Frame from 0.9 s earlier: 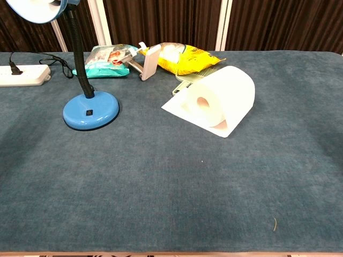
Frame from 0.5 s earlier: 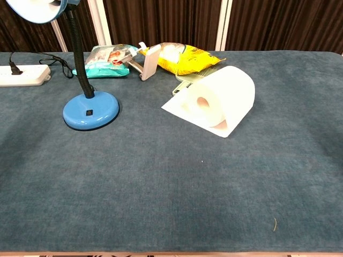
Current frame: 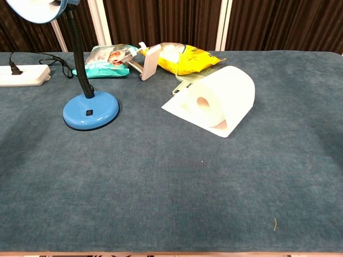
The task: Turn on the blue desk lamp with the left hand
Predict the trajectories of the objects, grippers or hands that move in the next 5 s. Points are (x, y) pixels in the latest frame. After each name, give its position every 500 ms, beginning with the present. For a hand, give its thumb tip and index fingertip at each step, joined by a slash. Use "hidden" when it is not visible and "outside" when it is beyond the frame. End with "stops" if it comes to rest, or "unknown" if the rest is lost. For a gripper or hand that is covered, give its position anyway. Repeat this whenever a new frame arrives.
left robot hand: outside outside (33, 108)/(58, 86) (56, 117)/(78, 99) (67, 123)/(87, 106) (70, 127)/(90, 113) (71, 129)/(91, 113) (71, 133)/(91, 115) (68, 142)/(89, 118) (62, 146)/(83, 112) (41, 142)/(59, 90)

